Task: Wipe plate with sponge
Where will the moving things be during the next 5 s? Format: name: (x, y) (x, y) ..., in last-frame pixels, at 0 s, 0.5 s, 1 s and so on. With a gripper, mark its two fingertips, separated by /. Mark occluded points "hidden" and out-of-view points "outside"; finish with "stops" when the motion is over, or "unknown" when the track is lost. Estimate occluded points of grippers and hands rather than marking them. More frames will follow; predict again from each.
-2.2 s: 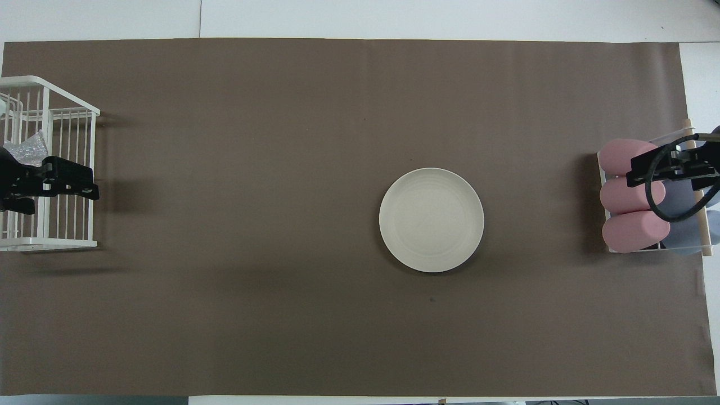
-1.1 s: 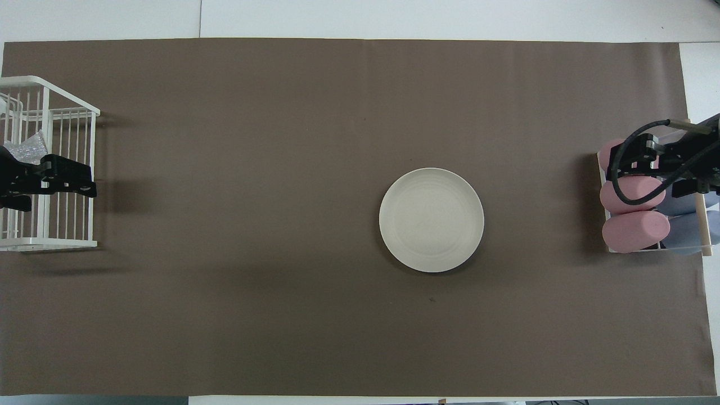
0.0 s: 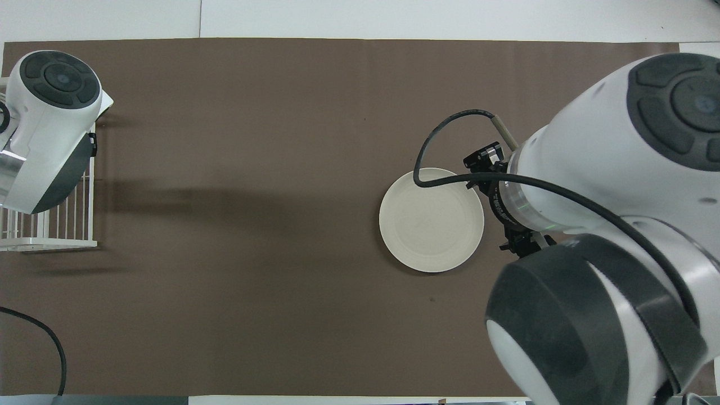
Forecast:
silver mesh sponge: hidden hidden hidden hidden hidden (130, 168) (149, 160) (200, 176) (227, 190) (253, 204) (276, 215)
robot's left gripper: (65, 156)/outside (65, 152)/(6, 150) (56, 153)/(11, 151) (36, 152)/(32, 152) (37, 144)/(33, 144) (102, 147)/(99, 148) (142, 138)/(140, 140) (196, 160)/(195, 162) (229, 180)/(229, 182) (256, 203)/(256, 204) (271, 205)/(271, 207)
robot's right gripper: (509, 241)/(477, 186) (430, 238)/(407, 186) (403, 237)/(382, 191) (396, 238)/(375, 191) (383, 231)/(372, 180) (366, 230)/(358, 181) (368, 226)/(360, 174) (364, 228)/(358, 176) (348, 243)/(340, 191) (342, 249)/(335, 198) (325, 253)/(318, 201)

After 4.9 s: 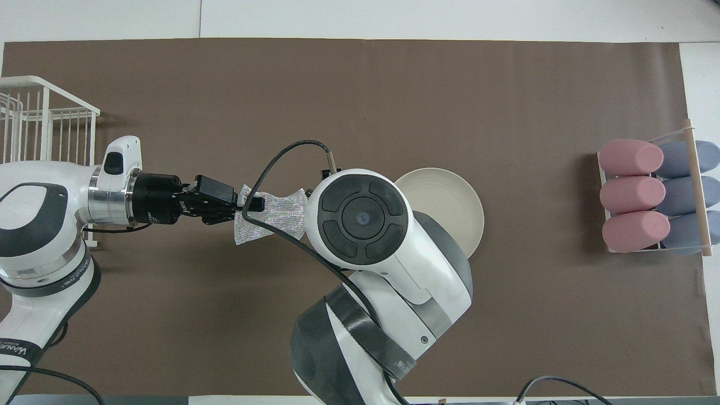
silver mesh sponge: (272, 215) (284, 216) (287, 218) (289, 222) (295, 220) (329, 220) (403, 234) (410, 241) (421, 240) (435, 234) (415, 238)
robot's left gripper: (267, 203)/(267, 205) (274, 205)/(274, 207) (278, 208)/(277, 209) (281, 212)/(281, 214) (281, 211)/(281, 215) (270, 200)/(270, 221) (264, 202)/(262, 223) (230, 212)/(219, 228) (211, 227)/(188, 238) (210, 222)/(186, 234) (209, 220)/(185, 232)
robot's right gripper: (330, 248)/(324, 196) (314, 253)/(307, 202) (305, 257)/(299, 209) (306, 229)/(305, 220) (309, 226)/(309, 222) (372, 216)/(371, 212) (411, 228)/(409, 225) (416, 236)/(415, 233) (450, 225)/(448, 222) (447, 226)/(445, 223) (416, 236)/(415, 233)

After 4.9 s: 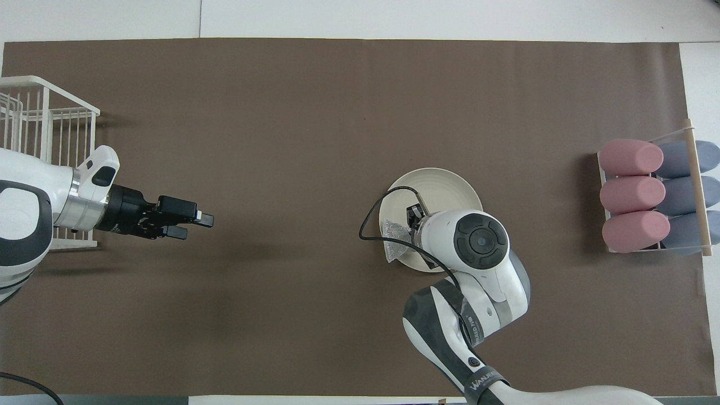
silver mesh sponge: (408, 241) (430, 231) (441, 227) (406, 240) (383, 228) (332, 226) hidden hidden hidden hidden (313, 239)
robot's left gripper: (209, 221)/(185, 232) (208, 219)/(184, 231) (208, 217)/(184, 230) (215, 216)/(189, 230) (215, 198)/(192, 213) (228, 186)/(217, 204) (272, 222)/(260, 228) (286, 227)/(277, 232) (290, 230)/(289, 231) stops
robot's right gripper: (416, 236)/(414, 233) (438, 224)/(437, 221) (449, 219)/(447, 216) (408, 239)/(406, 235) (386, 225)/(385, 221) (338, 233)/(338, 229) (330, 239)/(329, 235) (330, 239)/(329, 235) (330, 239)/(330, 235) (332, 241)/(330, 233) (365, 244)/(347, 202)

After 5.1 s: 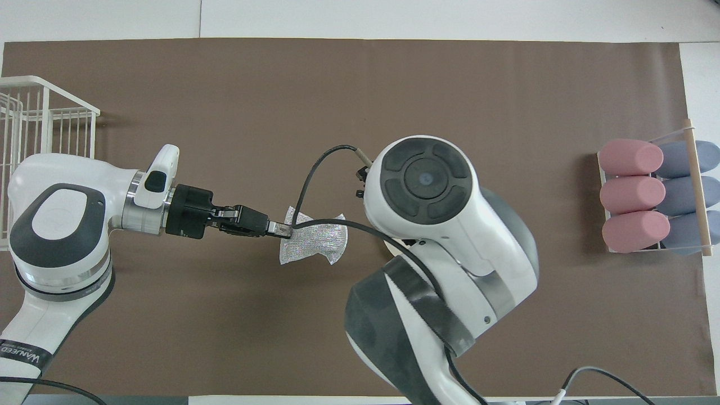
silver mesh sponge: (313, 239) (298, 238) (275, 233) (268, 233) hidden hidden hidden hidden hidden hidden hidden
robot's left gripper: (288, 231)/(288, 231) (275, 231)/(274, 231) (259, 224)/(258, 224) (245, 226)/(244, 226) (190, 240)/(189, 240) (118, 230)/(117, 230) (39, 185)/(37, 185) (25, 142)/(23, 142) (37, 140)/(35, 140) (43, 140)/(42, 140) (67, 140)/(22, 137)
robot's right gripper: (398, 236)/(369, 192) (501, 231)/(450, 199) (604, 200)/(543, 193) (620, 182)/(561, 188) (652, 171)/(595, 181) (666, 172)/(608, 180) (709, 163)/(648, 167) stops

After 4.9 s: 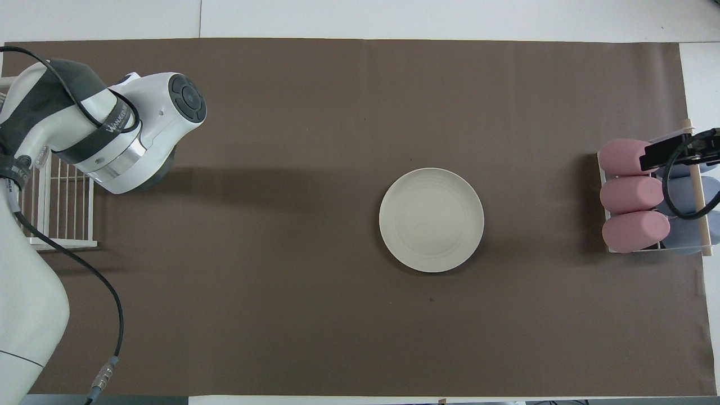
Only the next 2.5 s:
robot's left gripper: (59, 140)/(28, 138) (82, 141)/(25, 142) (80, 141)/(14, 151) (59, 156)/outside (79, 187)/(16, 202) (95, 191)/(35, 205)

